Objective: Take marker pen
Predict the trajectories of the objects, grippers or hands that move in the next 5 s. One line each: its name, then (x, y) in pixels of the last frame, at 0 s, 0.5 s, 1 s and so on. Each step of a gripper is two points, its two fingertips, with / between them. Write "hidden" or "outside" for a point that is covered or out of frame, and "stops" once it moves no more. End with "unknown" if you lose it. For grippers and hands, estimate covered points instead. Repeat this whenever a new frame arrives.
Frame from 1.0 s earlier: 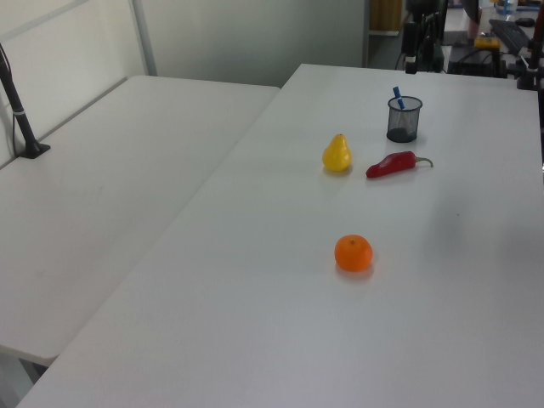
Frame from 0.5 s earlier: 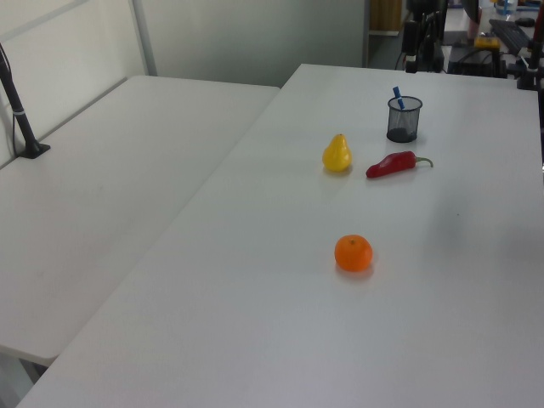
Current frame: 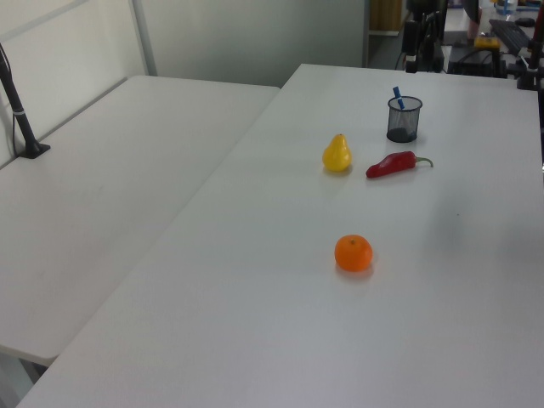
blue and white marker pen: (404, 112) (404, 112) (404, 112) (404, 112) (404, 112) (404, 112) (404, 112) (406, 110) (408, 106) (404, 89) (400, 70)
gripper: (426, 62)/(411, 73) (426, 62)/(411, 74) (427, 56)/(410, 67) (415, 59)/(395, 70) (406, 72)/(386, 83) (406, 77)/(389, 86) (404, 87)/(391, 94) (400, 89)/(395, 92) (400, 85)/(396, 87) (397, 64)/(393, 65) (393, 41)/(389, 42)

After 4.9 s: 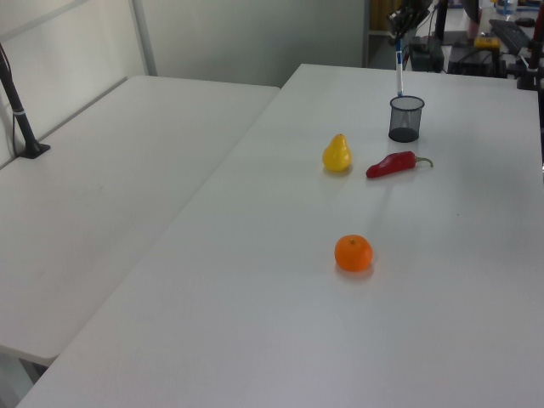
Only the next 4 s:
blue and white marker pen: (400, 68) (399, 79) (396, 115) (413, 160) (435, 186) (439, 206) (437, 216) stops
gripper: (395, 43)/(390, 44) (390, 57)/(386, 58) (380, 92)/(376, 94) (387, 144)/(385, 147) (404, 177)/(403, 181) (408, 197)/(408, 202) (403, 187)/(402, 208) (400, 134)/(392, 155) (415, 81)/(404, 98)

